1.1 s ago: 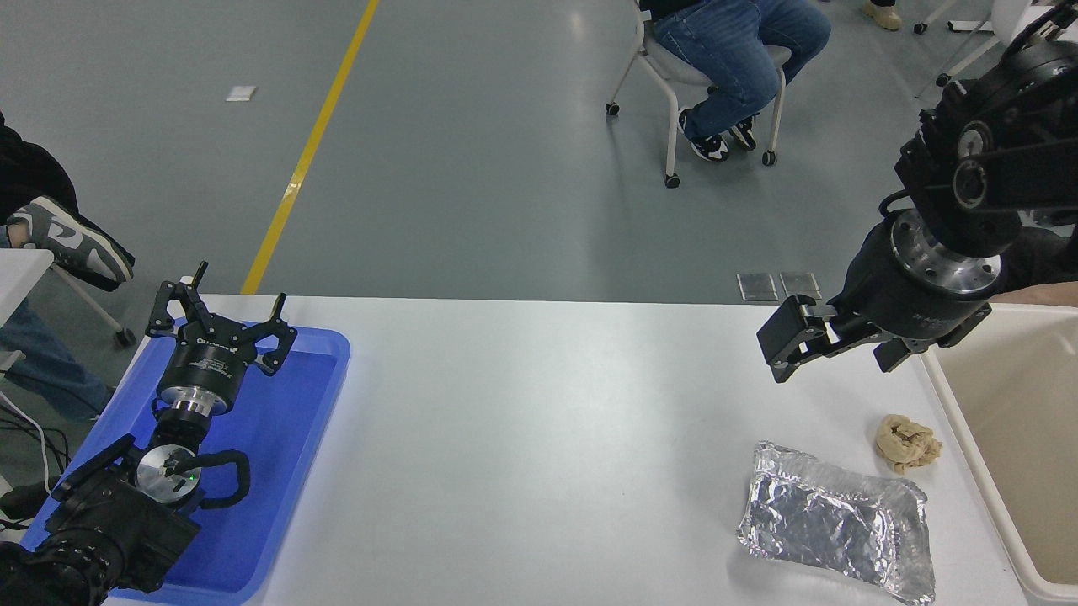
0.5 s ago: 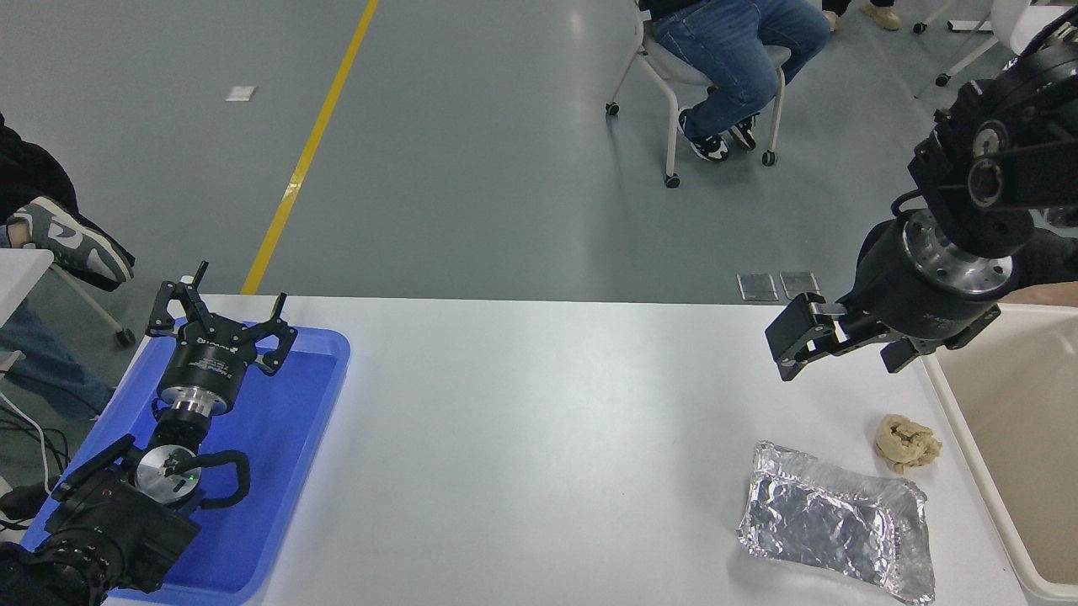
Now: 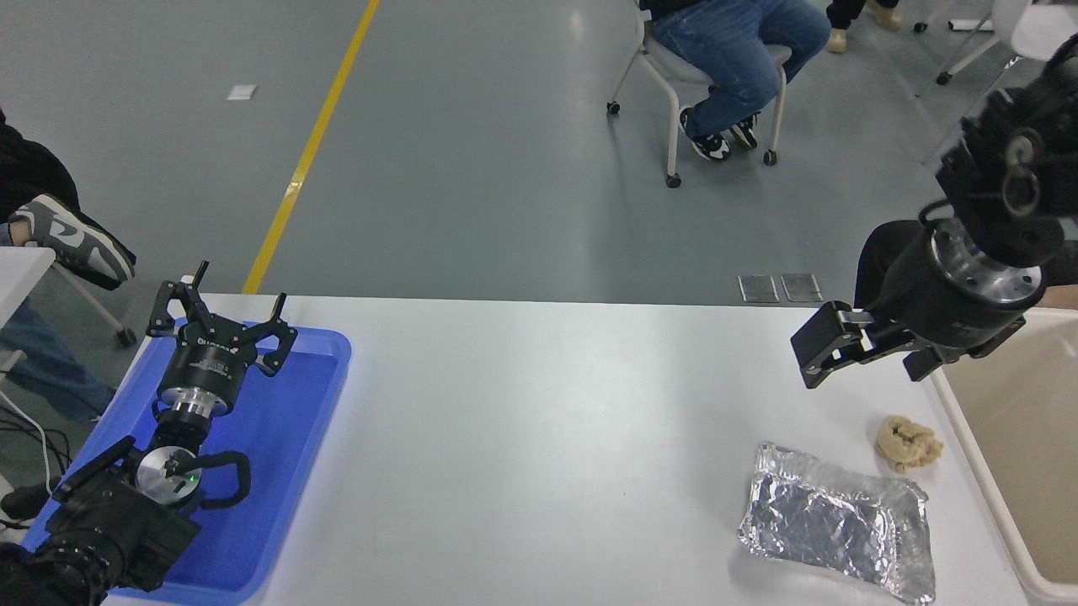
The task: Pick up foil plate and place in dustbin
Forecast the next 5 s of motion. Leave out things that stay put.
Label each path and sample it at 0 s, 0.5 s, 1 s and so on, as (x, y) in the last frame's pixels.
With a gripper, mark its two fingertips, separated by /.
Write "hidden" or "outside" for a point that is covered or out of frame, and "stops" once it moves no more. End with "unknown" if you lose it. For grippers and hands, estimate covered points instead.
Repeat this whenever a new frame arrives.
crumpled silver foil plate: (835, 520) (835, 520) (835, 520) (835, 520) (835, 520) (837, 523) (862, 502) (921, 435) (952, 390) (990, 367) (1058, 342)
robot's right gripper: (814, 373)/(910, 367) (909, 459)/(999, 464) (901, 519)/(980, 526) (896, 530)/(972, 536) (912, 535)/(913, 536) (908, 538)/(908, 538) (930, 507)/(930, 507) (1007, 420)/(1007, 420) (1064, 353)/(1064, 353) outside outside

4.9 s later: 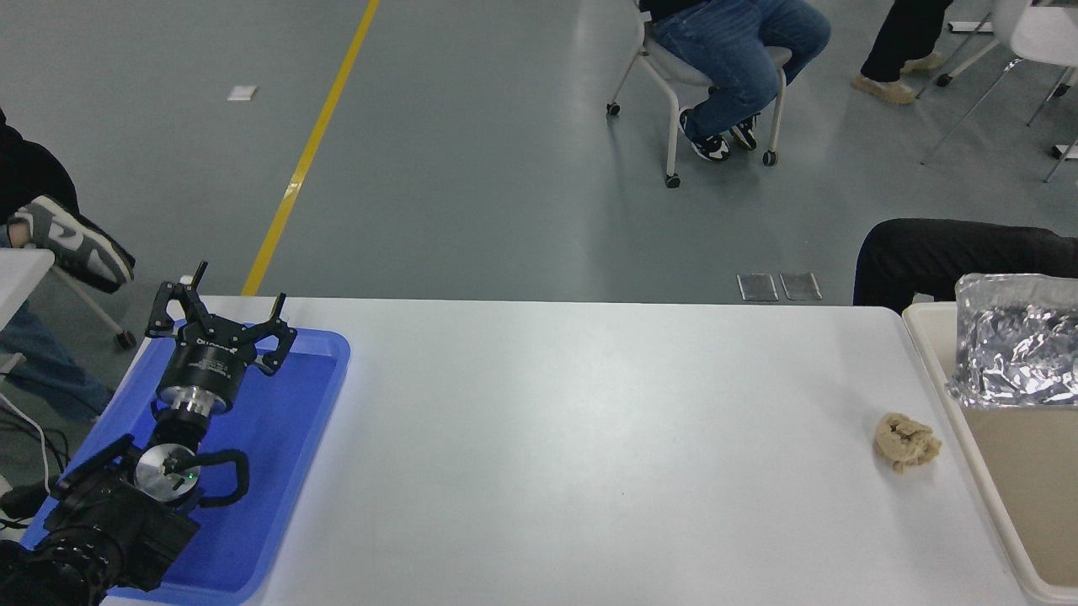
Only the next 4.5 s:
crumpled silver foil plate: (1054, 342) (1069, 344) (1070, 353) (1065, 370) hidden hidden hidden hidden hidden hidden
robot's right gripper: outside outside outside outside outside (1039, 348)/outside (939, 344)/(1022, 357) (896, 360)/(990, 355) (871, 351)/(976, 338) (842, 345)/(951, 344)

